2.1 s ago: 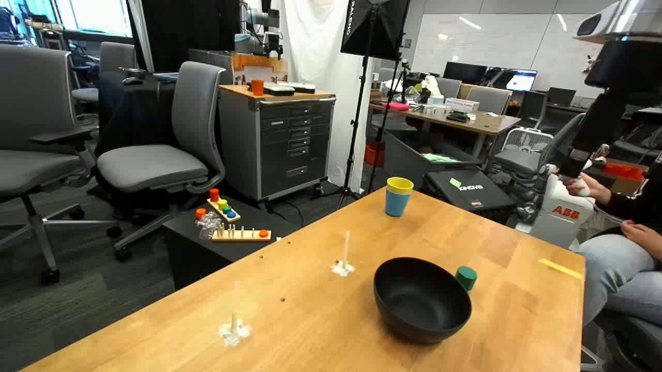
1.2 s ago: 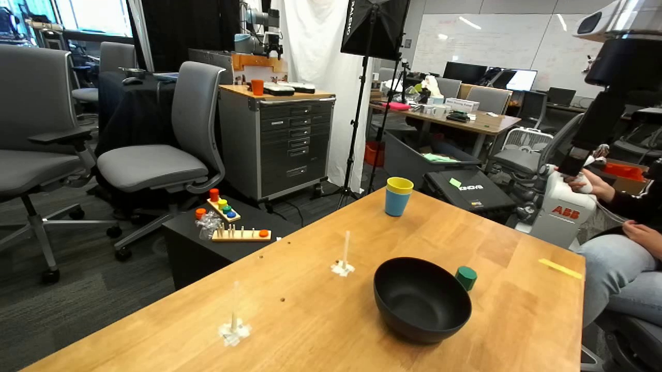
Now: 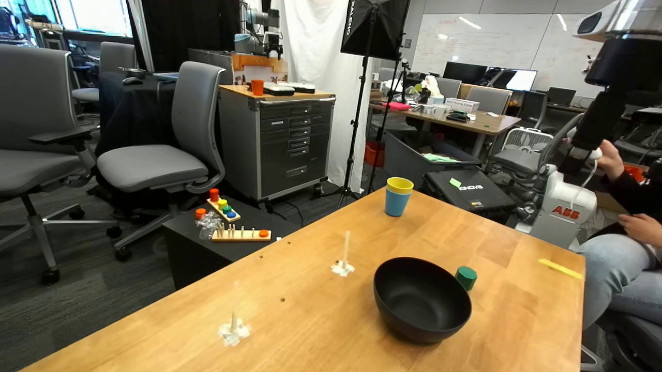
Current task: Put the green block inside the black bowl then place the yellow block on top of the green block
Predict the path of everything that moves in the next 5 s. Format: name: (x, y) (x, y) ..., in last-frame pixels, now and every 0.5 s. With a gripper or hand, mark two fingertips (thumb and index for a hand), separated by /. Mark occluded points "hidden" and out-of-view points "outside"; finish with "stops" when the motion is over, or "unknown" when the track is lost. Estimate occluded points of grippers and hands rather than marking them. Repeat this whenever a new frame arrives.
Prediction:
green cylindrical block: (465, 278) (465, 278) (465, 278) (465, 278) (465, 278) (465, 278) (465, 278) (465, 278) (466, 278) (466, 272) (461, 259)
human hand (holding controller) on the left: (594, 144)/(582, 148) (629, 131)/(611, 139) outside outside outside (643, 202)/(624, 209) (645, 217)/(628, 220) (651, 230)/(635, 231) (659, 231)/(647, 235) (660, 227)/(650, 231) outside
human hand on the right: (631, 215)/(620, 218) (639, 223)/(638, 230) outside outside outside outside outside outside outside outside outside
gripper: (572, 164)/(567, 174) (572, 164)/(567, 174) (572, 164)/(567, 174) (568, 174)/(560, 185) (535, 202)/(515, 202) (510, 219)/(486, 219) (486, 233)/(462, 236) (475, 258)/(454, 267) (478, 272)/(460, 283) (471, 276)/(462, 282) (471, 269)/(462, 274)

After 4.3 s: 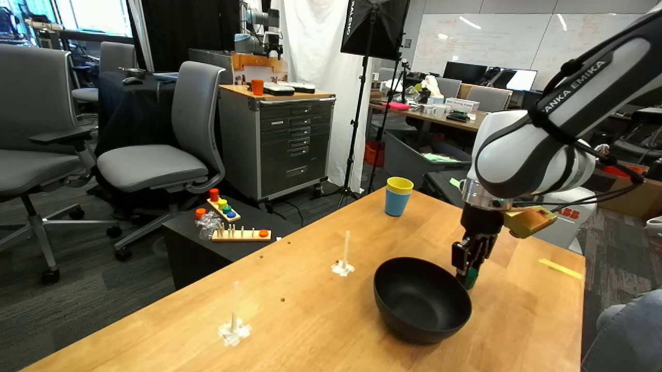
green cylindrical block: (468, 277) (462, 263) (457, 249) (448, 252) (436, 265) (429, 274) (423, 281) (418, 288) stops
gripper: (473, 276)/(462, 283) (472, 274)/(463, 280) (463, 250)/(455, 255) (453, 244)/(446, 250) (440, 263)/(435, 271) (428, 278)/(423, 287) (424, 279)/(416, 295) (421, 275)/(411, 297) (416, 275)/(407, 297) (440, 268)/(435, 293) (497, 274)/(503, 307)

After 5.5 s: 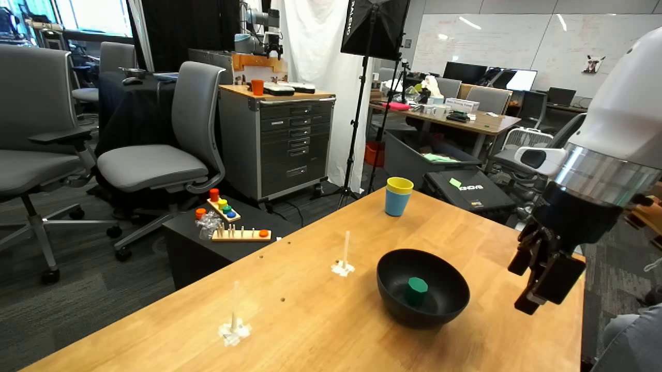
human hand (holding controller) on the left: outside outside (658, 196)/(646, 194) (655, 212)/(639, 212) outside outside outside outside outside outside (642, 200)/(623, 204)
gripper: (514, 273)/(522, 309) (510, 283)/(519, 320) (478, 291)/(497, 341) (433, 306)/(454, 365) (403, 347)/outside outside outside outside outside (381, 295)/(385, 318) (430, 228)/(431, 242)

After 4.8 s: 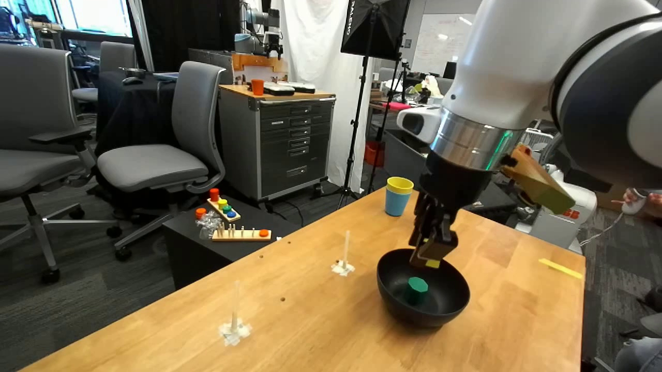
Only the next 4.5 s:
yellow block: (427, 257) (437, 239) (435, 257) (427, 279) (421, 283) stops
human hand (holding controller) on the left: (643, 190)/(625, 194) (640, 216)/(620, 218) (638, 233)/(617, 234) (636, 241)/(615, 242) (636, 241)/(615, 241) (644, 223)/(625, 221) outside outside outside outside
gripper: (414, 246)/(416, 263) (435, 220)/(434, 232) (426, 251)/(426, 264) (419, 273)/(418, 286) (412, 275)/(411, 288) (410, 268)/(408, 292) (411, 269)/(412, 304) (451, 284)/(470, 331) (506, 296)/(546, 355) (530, 301)/(579, 364)

